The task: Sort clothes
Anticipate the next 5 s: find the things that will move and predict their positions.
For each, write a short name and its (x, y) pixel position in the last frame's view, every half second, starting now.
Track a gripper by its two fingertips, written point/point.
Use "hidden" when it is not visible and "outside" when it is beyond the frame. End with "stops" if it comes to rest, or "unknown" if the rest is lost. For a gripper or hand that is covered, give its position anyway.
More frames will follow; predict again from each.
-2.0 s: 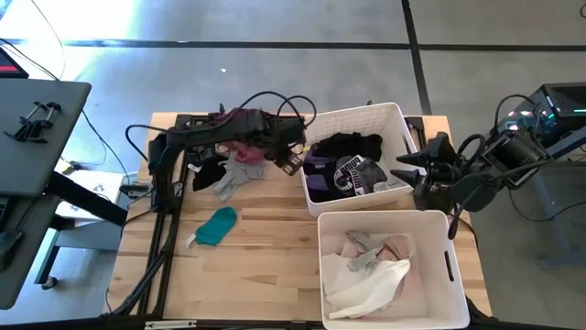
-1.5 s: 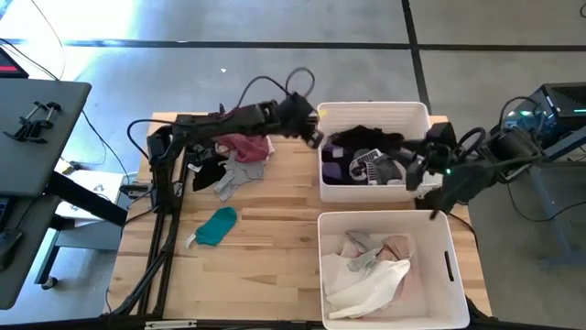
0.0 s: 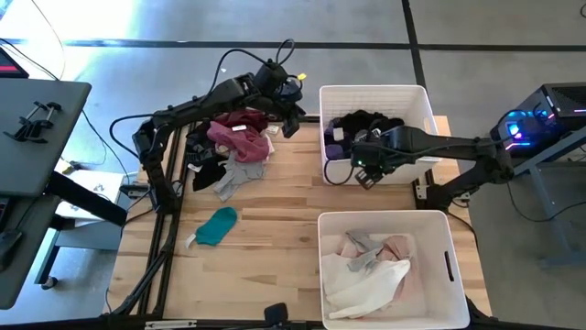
robot's left gripper: (304, 115)/(306, 119) (302, 110)/(303, 114) (301, 104)/(302, 109) (300, 105)/(302, 110) (298, 107)/(299, 111) (297, 107)/(299, 112) (297, 107)/(299, 112) (294, 96)/(295, 102) (270, 100)/(271, 107) (250, 145)/(251, 151) (232, 151)/(233, 156)
robot's right gripper: (374, 169)/(383, 162) (366, 174)/(374, 168) (371, 221)/(378, 214) (392, 230)/(393, 230) (377, 202)/(377, 202) (386, 218)/(386, 218) (372, 182)/(372, 182) (344, 151)/(344, 151) (318, 171)/(318, 171) (292, 195)/(297, 185) (278, 198)/(283, 185)

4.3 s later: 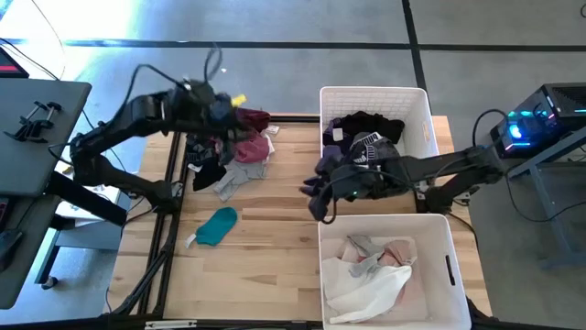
plain black garment: (204, 157) (204, 157) (204, 157) (204, 157) (204, 157) (204, 157) (204, 157) (204, 157) (204, 157) (205, 158) (234, 155)
robot's left gripper: (253, 130)/(254, 136) (238, 155)/(239, 160) (231, 150)/(232, 156) (238, 160)/(238, 165) (217, 145)/(218, 150) (208, 161)/(210, 165) (203, 171)/(206, 174) (192, 170)/(200, 178) (194, 156)/(207, 162) (205, 165)/(205, 165) (211, 142)/(211, 142)
robot's right gripper: (301, 187)/(304, 182) (281, 198)/(286, 185) (278, 203)/(283, 191) (279, 204)/(284, 191) (279, 205)/(284, 192) (279, 205)/(284, 193) (278, 202)/(284, 190) (279, 207)/(285, 196) (278, 206)/(285, 195) (287, 213)/(292, 201) (323, 210)/(324, 195)

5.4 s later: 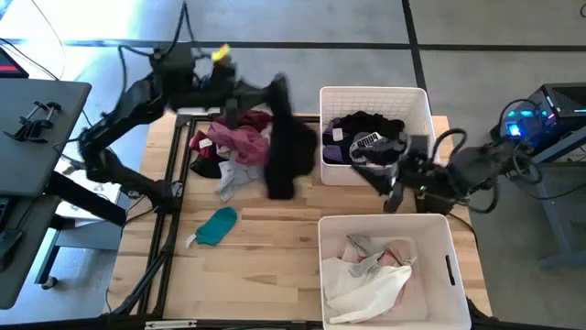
plain black garment: (288, 145) (348, 119) (345, 129) (346, 145) stops
light gray garment: (238, 176) (238, 176) (238, 176) (238, 176) (238, 176) (238, 176) (238, 176) (263, 161) (287, 147) (290, 154) (291, 158)
robot's left gripper: (272, 96)/(272, 96) (345, 57)/(345, 57) (358, 81)/(358, 82) (323, 113)/(325, 118) (261, 127)/(266, 134) (226, 157)/(233, 164) (223, 178)/(230, 184) (258, 180)/(258, 181) (281, 136)/(281, 136) (282, 145)/(282, 145) (282, 149)/(282, 149)
robot's right gripper: (351, 165)/(355, 152) (374, 129)/(380, 121) (374, 125)/(382, 118) (356, 135)/(365, 128) (354, 155)/(362, 146) (353, 157)/(361, 148) (348, 141)/(358, 135) (328, 154)/(338, 149) (330, 142)/(339, 136) (318, 167)/(325, 155) (288, 162)/(294, 149)

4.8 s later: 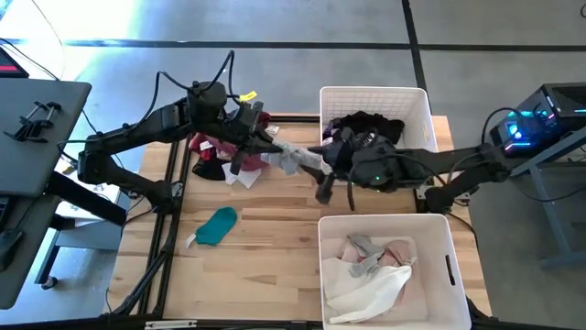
light gray garment: (292, 159) (290, 157) (332, 222) (378, 269) (385, 269) stops
black underwear with lettered waistband: (213, 165) (213, 165) (213, 165) (213, 165) (213, 165) (213, 165) (213, 165) (213, 165) (225, 167) (255, 167) (267, 170)
dark maroon garment: (244, 121) (244, 121) (244, 121) (244, 121) (244, 121) (244, 121) (244, 121) (244, 121) (240, 131) (235, 149) (235, 151)
mauve garment: (244, 149) (244, 149) (246, 149) (246, 149) (246, 149) (246, 149) (246, 149) (246, 149) (254, 149) (267, 140) (267, 139)
red sock: (202, 146) (202, 146) (202, 146) (202, 146) (202, 146) (202, 146) (202, 146) hidden hidden (206, 194) (206, 194)
robot's left gripper: (282, 149)/(282, 149) (283, 148)/(282, 151) (278, 140)/(276, 149) (277, 136)/(276, 146) (243, 150)/(247, 157) (208, 178)/(214, 183) (209, 176)/(215, 180) (212, 174)/(217, 177) (217, 159)/(217, 159) (243, 134)/(243, 134) (261, 146)/(261, 146)
robot's right gripper: (301, 164)/(308, 149) (287, 155)/(288, 153) (332, 216)/(332, 216) (391, 266)/(391, 266) (378, 275)/(383, 271) (362, 264)/(375, 259) (343, 210)/(351, 202) (341, 210)/(349, 202) (336, 204)/(345, 195) (299, 206)/(306, 187) (270, 164)/(279, 144)

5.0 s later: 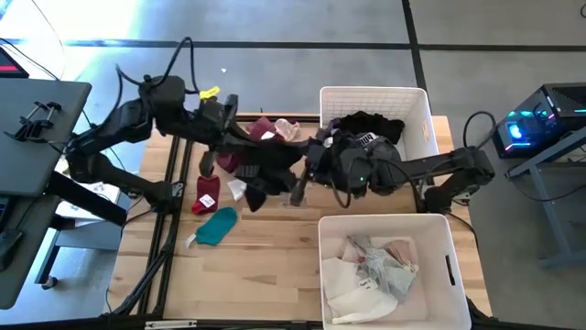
black underwear with lettered waistband: (267, 170) (273, 194) (298, 186) (370, 204) (400, 241) (386, 236) (377, 154) (408, 117) (382, 140) (371, 141) (366, 141)
robot's left gripper: (261, 146)/(261, 146) (281, 154)/(280, 156) (266, 124)/(265, 140) (262, 116)/(263, 133) (263, 112)/(265, 129) (271, 112)/(273, 129) (271, 108)/(273, 125) (274, 109)/(276, 126) (274, 110)/(276, 127) (271, 116)/(273, 132) (265, 88)/(270, 103)
robot's right gripper: (270, 164)/(279, 144) (264, 171)/(266, 166) (298, 180)/(298, 180) (394, 191)/(394, 191) (409, 244)/(409, 244) (390, 278)/(390, 278) (395, 137)/(395, 137) (427, 93)/(427, 93) (369, 118)/(369, 118) (370, 123)/(380, 122) (360, 129)/(370, 126)

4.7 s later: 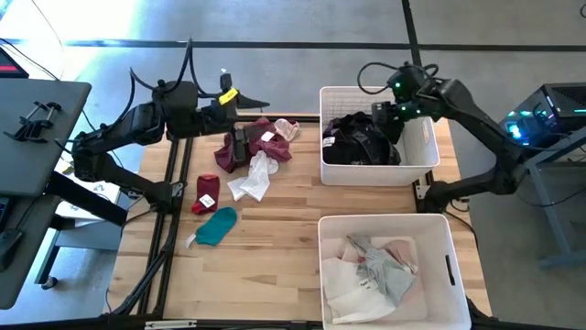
dark maroon garment: (235, 151) (235, 151) (235, 151) (235, 151) (235, 151) (235, 151) (235, 151) (235, 151) (235, 151) (241, 142) (262, 153)
robot's left gripper: (270, 105)/(273, 121) (262, 83)/(267, 97) (268, 93)/(273, 105) (263, 122)/(265, 135) (260, 167)/(261, 181) (256, 183)/(259, 194) (226, 163)/(234, 167) (220, 163)/(228, 167) (230, 155)/(236, 158) (230, 137)/(230, 137) (250, 140)/(250, 140)
robot's right gripper: (382, 115)/(393, 114) (338, 148)/(348, 143) (306, 164)/(314, 158) (305, 177)/(313, 170) (305, 189)/(311, 180) (304, 192)/(310, 184) (298, 204)/(304, 195) (306, 211)/(309, 201) (314, 201)/(317, 191) (316, 210)/(319, 200) (305, 199)/(307, 183)

